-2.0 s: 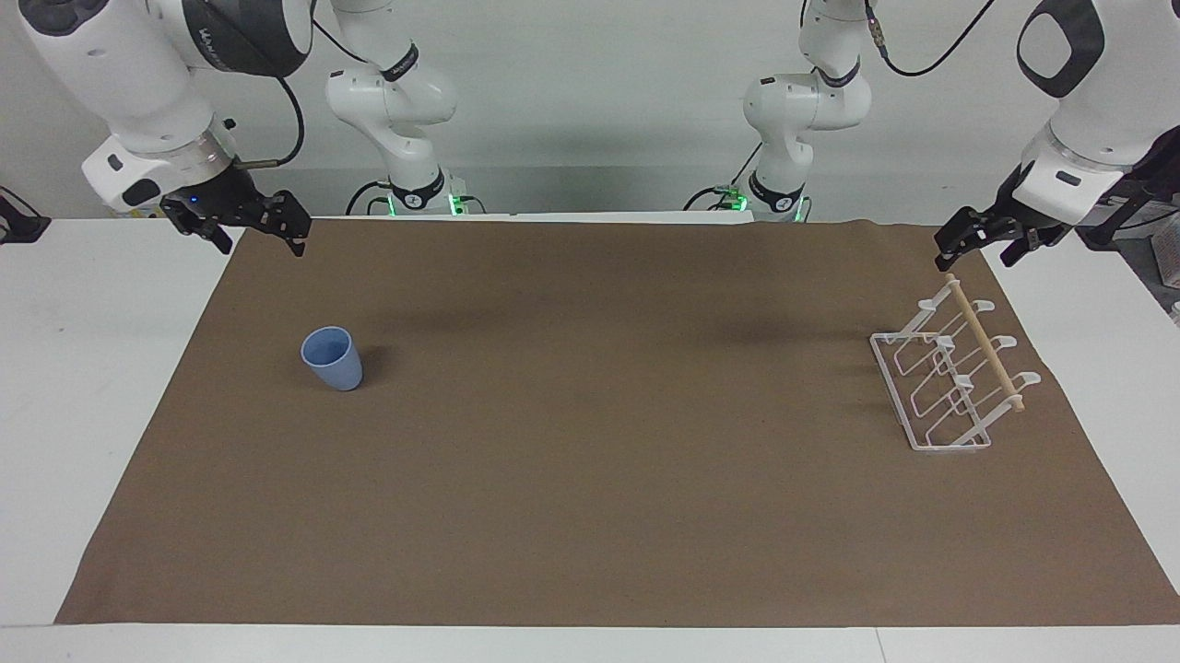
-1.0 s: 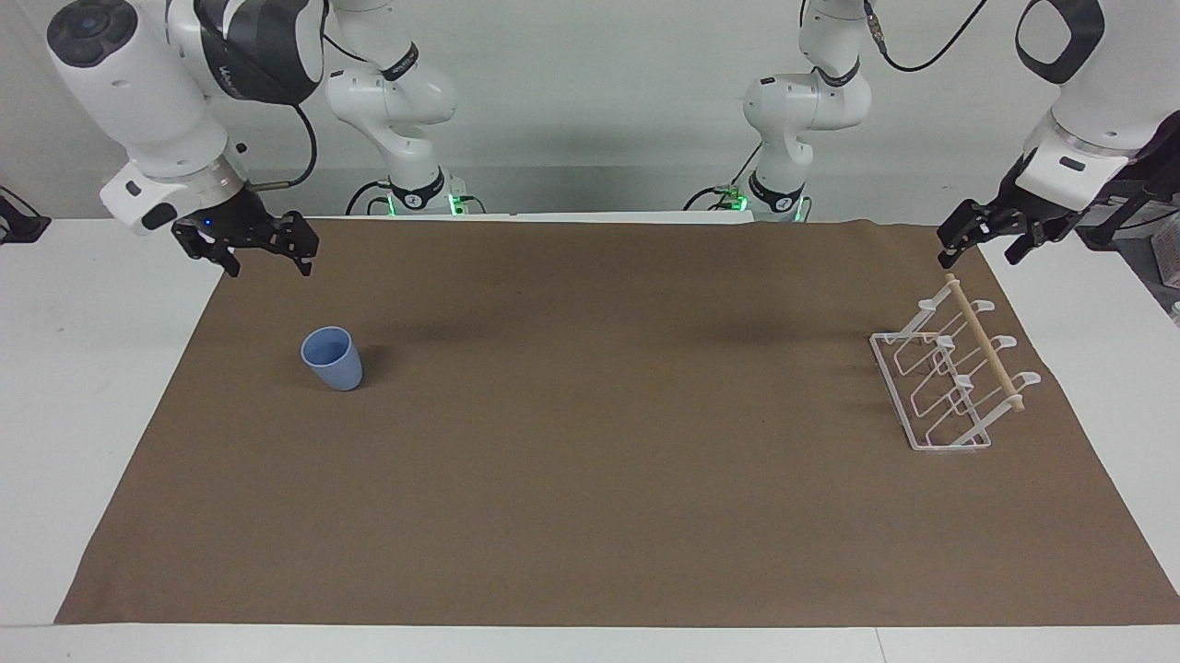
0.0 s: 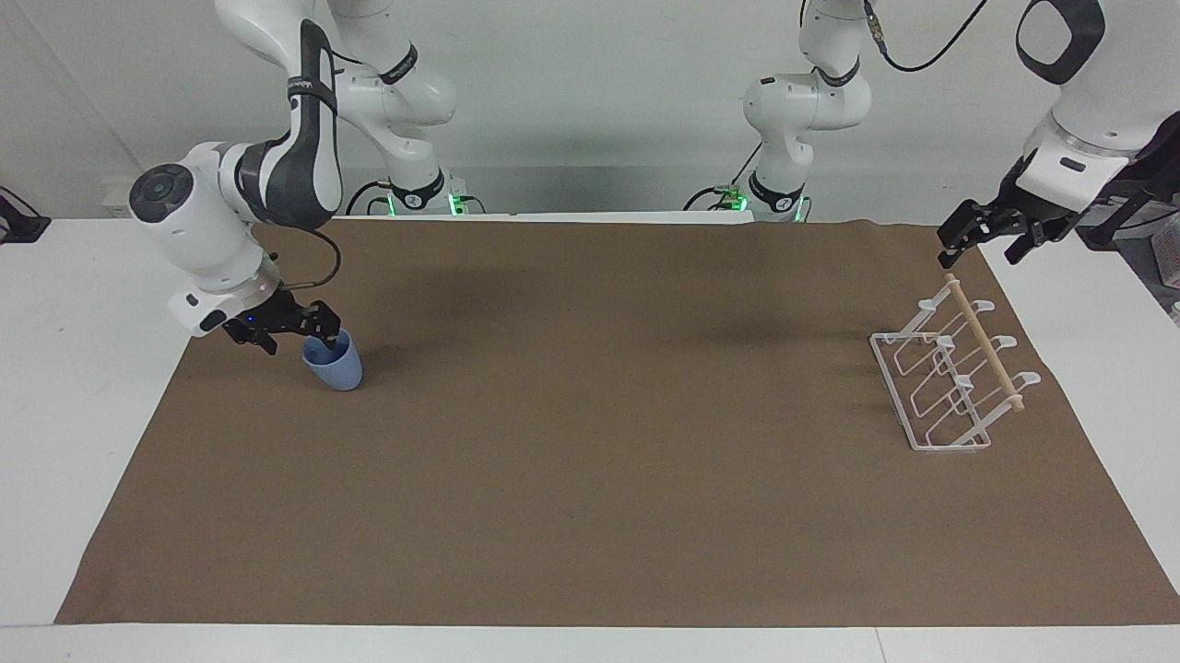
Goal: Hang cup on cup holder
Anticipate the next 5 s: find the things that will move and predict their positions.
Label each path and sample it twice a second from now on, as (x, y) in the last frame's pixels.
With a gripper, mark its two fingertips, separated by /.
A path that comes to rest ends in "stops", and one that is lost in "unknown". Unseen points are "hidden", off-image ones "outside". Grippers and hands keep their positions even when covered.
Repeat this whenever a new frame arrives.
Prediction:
blue plastic cup: (332, 359) (332, 359) (332, 359) (353, 355) (448, 323) (555, 277) (629, 239) (669, 230) (687, 238) (686, 249) (684, 251)
robot's left gripper: (948, 261)/(1010, 257) (948, 261)/(1010, 256) (947, 262)/(1009, 257) (949, 273)/(1011, 268) (948, 272)/(1010, 268) (944, 277)/(998, 263) (879, 288)/(907, 257) (823, 286)/(816, 247) (747, 273)/(735, 232) (722, 279)/(712, 235) (698, 270)/(694, 227)
robot's right gripper: (275, 348)/(330, 344) (288, 356)/(339, 349) (296, 359)/(329, 355) (326, 358)/(329, 357) (423, 330)/(425, 329) (535, 286)/(537, 285) (607, 242)/(608, 241) (649, 235)/(651, 234) (664, 242)/(665, 242) (664, 251)/(665, 251) (663, 253)/(664, 252)

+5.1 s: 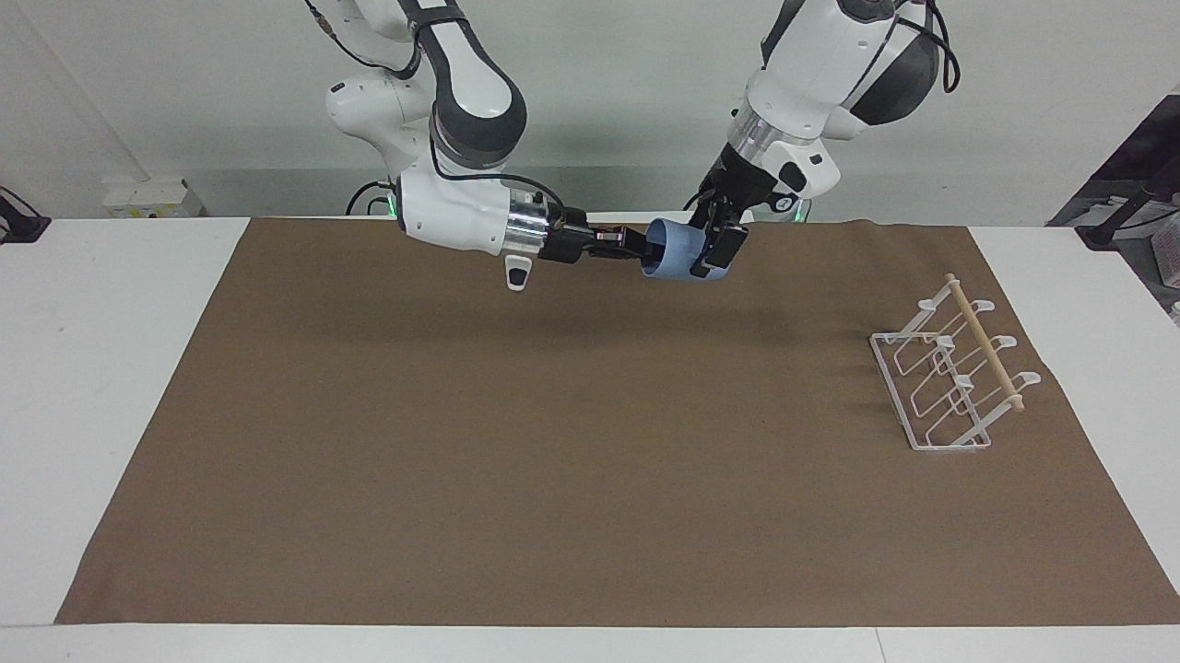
blue plastic cup: (684, 250) (684, 250) (684, 250) (711, 249) (765, 261) (900, 269) (996, 277) (1015, 319) (1013, 345) (1011, 357) (1002, 362)
robot's left gripper: (698, 273)/(694, 231) (696, 281)/(692, 246) (696, 281)/(692, 246) (722, 277)/(717, 240) (786, 287)/(776, 248) (927, 290)/(911, 251) (1032, 287)/(1014, 246) (1035, 342)/(1024, 295) (1018, 385)/(1007, 338) (1028, 385)/(1016, 337) (1013, 388)/(1003, 340)
robot's right gripper: (663, 253)/(664, 252) (664, 253)/(665, 252) (663, 253)/(665, 252) (659, 252)/(669, 250) (630, 258)/(657, 249) (531, 270)/(569, 253) (413, 273)/(463, 265) (270, 239)/(334, 249) (183, 226)/(245, 243) stops

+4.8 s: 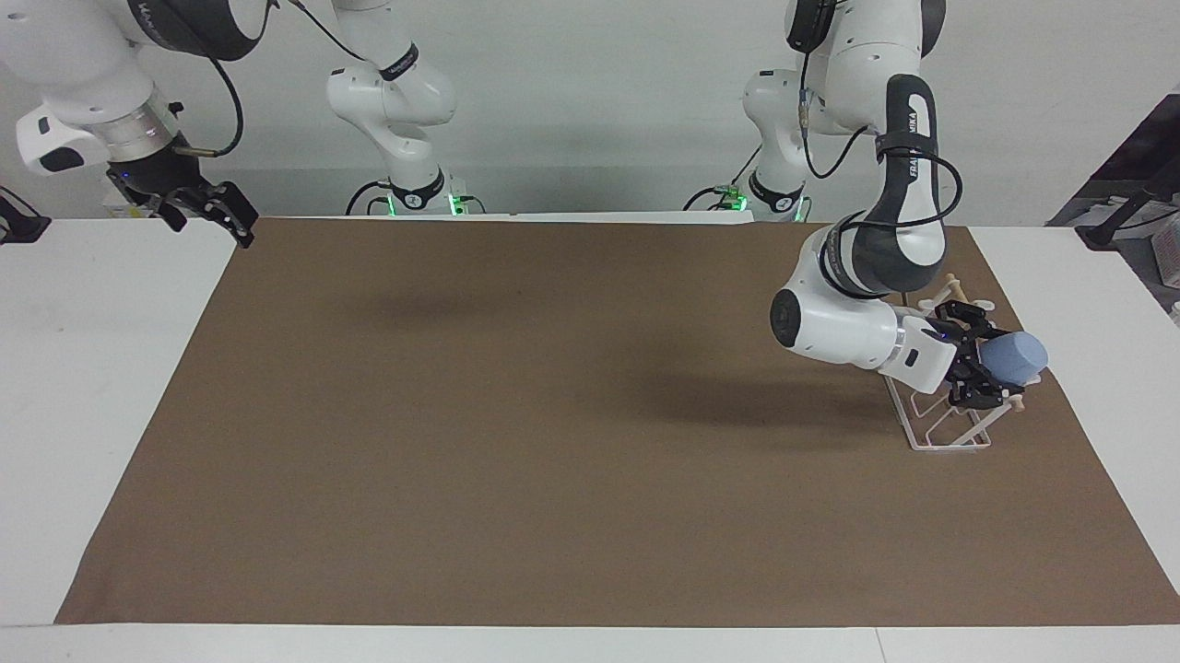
blue plastic cup: (1005, 359) (996, 367) (996, 375) (976, 384) (941, 395) stops
robot's left gripper: (1020, 386)/(1010, 339) (1010, 392)/(1001, 345) (1007, 401)/(1001, 355) (1002, 407)/(996, 351) (1011, 400)/(1012, 339) (1010, 360)/(1026, 298) (954, 284)/(993, 234) (890, 242)/(954, 219) (941, 205)/(1011, 196) (989, 221)/(1057, 213) (954, 267)/(1020, 264)

